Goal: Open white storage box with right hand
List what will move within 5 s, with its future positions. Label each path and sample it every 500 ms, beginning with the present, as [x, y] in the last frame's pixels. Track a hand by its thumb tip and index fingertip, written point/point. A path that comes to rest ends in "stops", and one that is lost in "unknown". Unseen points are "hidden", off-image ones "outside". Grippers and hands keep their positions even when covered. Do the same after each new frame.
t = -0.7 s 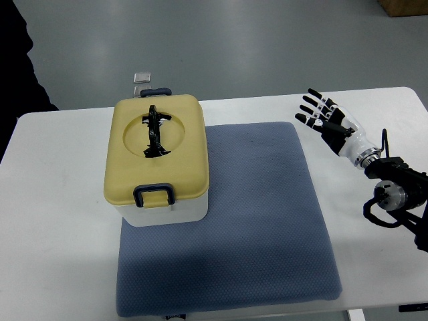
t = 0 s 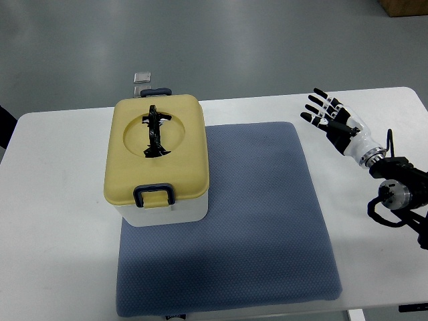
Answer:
white and black robot hand: [320, 124]/[301, 114] [296, 115]/[290, 88] [273, 106]/[278, 62] [228, 103]/[195, 50] [189, 127]/[128, 98] [181, 128]/[132, 109] [173, 128]/[135, 119] [165, 128]/[138, 129] [166, 122]/[143, 126] [166, 120]/[147, 126] [167, 112]/[149, 118]

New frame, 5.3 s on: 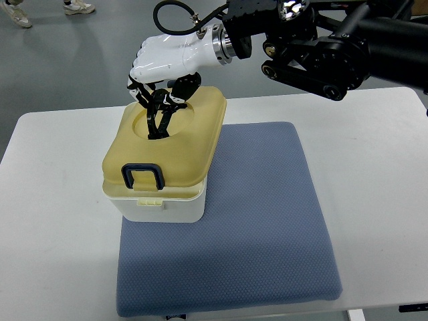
yellow lid with black handle: [165, 136] [169, 111] [206, 82] [260, 87] [304, 113] [298, 139] [276, 158] [263, 174] [261, 178] stops
white and black robot hand: [166, 101]/[148, 107] [172, 72]/[153, 76] [212, 40]/[193, 43] [270, 46]/[252, 47] [314, 79]/[298, 79] [308, 111]/[292, 110] [288, 131]/[271, 130] [278, 153]/[260, 148] [284, 162]/[243, 136] [302, 128]/[266, 93] [296, 72]/[294, 23]

